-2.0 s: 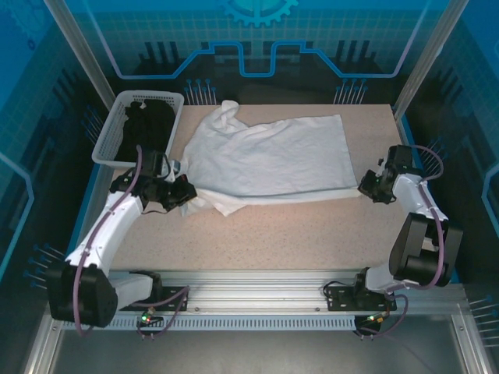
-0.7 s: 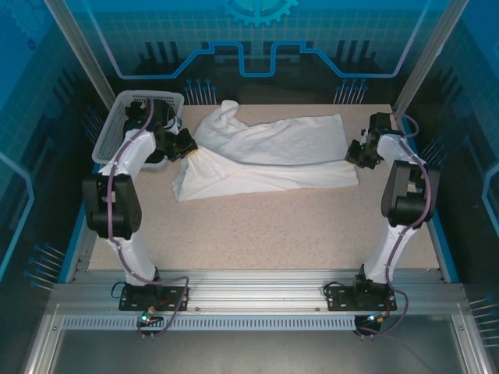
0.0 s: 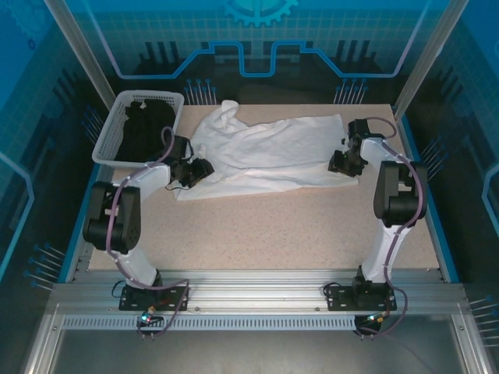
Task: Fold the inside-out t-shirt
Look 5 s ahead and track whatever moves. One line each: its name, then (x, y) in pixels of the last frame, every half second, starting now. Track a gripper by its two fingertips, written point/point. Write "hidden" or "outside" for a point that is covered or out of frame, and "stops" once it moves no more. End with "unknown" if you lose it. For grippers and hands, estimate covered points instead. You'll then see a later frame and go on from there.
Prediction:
white t-shirt: (263, 157) (276, 173) (281, 179) (281, 179) (280, 179) (280, 179) (279, 179) (277, 179) (277, 180) (277, 180) (274, 192)
robot's left gripper: (202, 178)/(211, 172) (207, 202)/(216, 197) (204, 207)/(214, 201) (202, 213)/(212, 207) (202, 212)/(212, 206) (203, 211)/(213, 206) (201, 213)/(211, 207) (194, 217)/(205, 211) (205, 193)/(216, 187) (210, 194)/(222, 189) (204, 221)/(216, 214)
robot's right gripper: (332, 170)/(341, 173) (355, 198)/(365, 198) (260, 184)/(270, 174) (238, 205)/(242, 196) (246, 190)/(246, 189) (270, 159)/(278, 155) (223, 172)/(230, 169) (218, 170)/(225, 169) (320, 162)/(332, 165) (340, 196)/(351, 201) (351, 223)/(361, 230)

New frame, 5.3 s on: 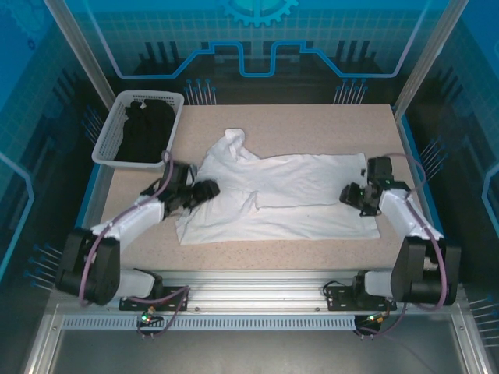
robot's left gripper: (204, 198)/(217, 191) (219, 139)/(230, 133) (220, 135)/(231, 130) (224, 132)/(230, 128) (228, 130)/(229, 130) (228, 127)/(228, 127) (226, 126)/(228, 124) (228, 124)/(228, 124) (228, 116)/(228, 116) (226, 119)/(226, 119) (204, 135)/(205, 134)
robot's right gripper: (345, 199)/(357, 204) (341, 163)/(352, 168) (338, 163)/(349, 167) (335, 165)/(347, 170) (336, 166)/(348, 171) (355, 157)/(367, 163) (355, 157)/(367, 162) (359, 154)/(370, 159) (357, 155)/(366, 159) (360, 153)/(361, 154) (367, 151)/(367, 151)

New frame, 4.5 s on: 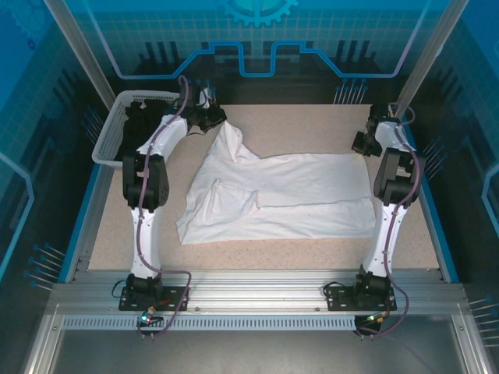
white t-shirt: (274, 196) (274, 196) (274, 202) (274, 208) (274, 209) stops
robot's left gripper: (225, 119)/(225, 118) (203, 138)/(203, 138) (195, 181)/(195, 181) (195, 197)/(195, 197) (194, 204)/(194, 203) (195, 206)/(195, 206) (196, 207)/(196, 207) stops
robot's right gripper: (360, 153)/(360, 153) (369, 151)/(369, 152) (374, 166)/(375, 166) (375, 178)/(375, 178) (371, 194)/(379, 198) (339, 190)/(350, 192) (336, 204)/(347, 208) (243, 218)/(260, 201) (213, 218)/(227, 195) (224, 203)/(236, 187) (235, 198)/(240, 191)

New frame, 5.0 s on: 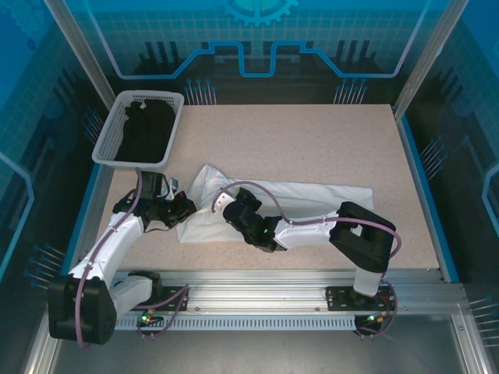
white t-shirt: (274, 212) (274, 212) (274, 212) (274, 212) (274, 212) (274, 212) (274, 212) (274, 212) (276, 212) (254, 205) (228, 197)
robot's left gripper: (196, 211)/(196, 210) (196, 213)/(196, 213) (183, 221)/(195, 211) (199, 181)/(217, 176) (197, 173)/(209, 172) (186, 174)/(199, 169) (184, 196)/(206, 186) (192, 201)/(211, 195) (210, 206)/(216, 204) (207, 201)/(208, 200) (156, 160)/(157, 160)
robot's right gripper: (234, 198)/(240, 190) (246, 205)/(247, 203) (244, 230)/(249, 218) (241, 204)/(249, 200) (247, 207)/(250, 206) (249, 208)/(252, 207) (244, 207)/(257, 203) (243, 203)/(256, 199) (245, 202)/(257, 197) (260, 193)/(274, 188) (284, 186)/(299, 184)

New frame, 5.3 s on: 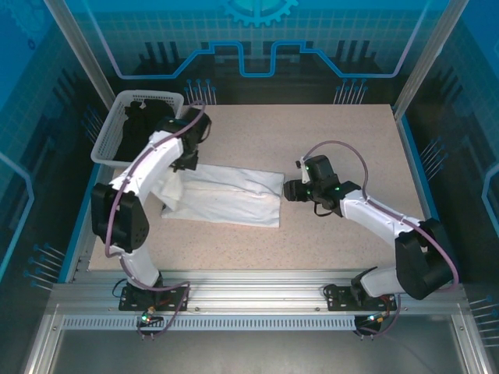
white t-shirt: (215, 194) (233, 198) (233, 198) (236, 199) (237, 199) (237, 198) (238, 196) (239, 196) (249, 196) (265, 201) (270, 207)
robot's left gripper: (175, 164)/(176, 164) (260, 187)/(276, 189) (210, 189)/(231, 183) (260, 207)/(276, 207) (253, 197)/(268, 197) (217, 198)/(235, 194) (208, 197)/(227, 192) (200, 186)/(218, 178) (212, 213)/(229, 207) (243, 210)/(258, 209) (222, 213)/(239, 208)
robot's right gripper: (288, 188)/(303, 186) (302, 188)/(318, 187) (261, 181)/(277, 179) (279, 169)/(288, 169) (281, 176)/(296, 176) (272, 180)/(274, 180) (283, 174)/(287, 174) (281, 181)/(293, 180) (267, 190)/(278, 190) (277, 166)/(290, 166) (299, 192)/(314, 193)

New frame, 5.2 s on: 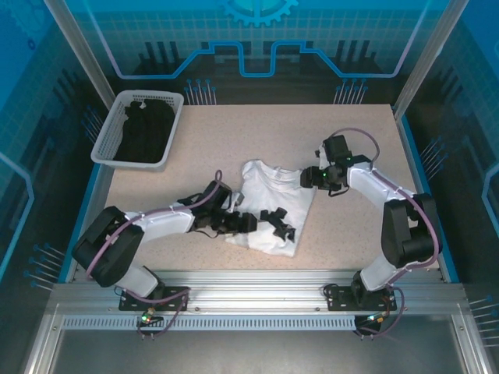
white t-shirt: (272, 209) (272, 210) (273, 210) (273, 191) (274, 168) (275, 155) (278, 188) (282, 194) (281, 191) stops
robot's left gripper: (237, 228)/(255, 227) (228, 177)/(246, 171) (240, 178)/(255, 173) (245, 180)/(254, 177) (251, 180)/(252, 180) (244, 106)/(244, 106) (246, 178)/(246, 177) (257, 189)/(257, 189) (248, 178)/(254, 176) (240, 186)/(252, 182) (252, 198)/(255, 196)
robot's right gripper: (304, 183)/(320, 184) (295, 173)/(314, 175) (292, 180)/(308, 182) (285, 183)/(295, 184) (290, 181)/(291, 181) (292, 104)/(294, 104) (289, 171)/(291, 171) (298, 185)/(299, 185) (293, 178)/(300, 178) (302, 179)/(320, 181) (291, 188)/(307, 193)

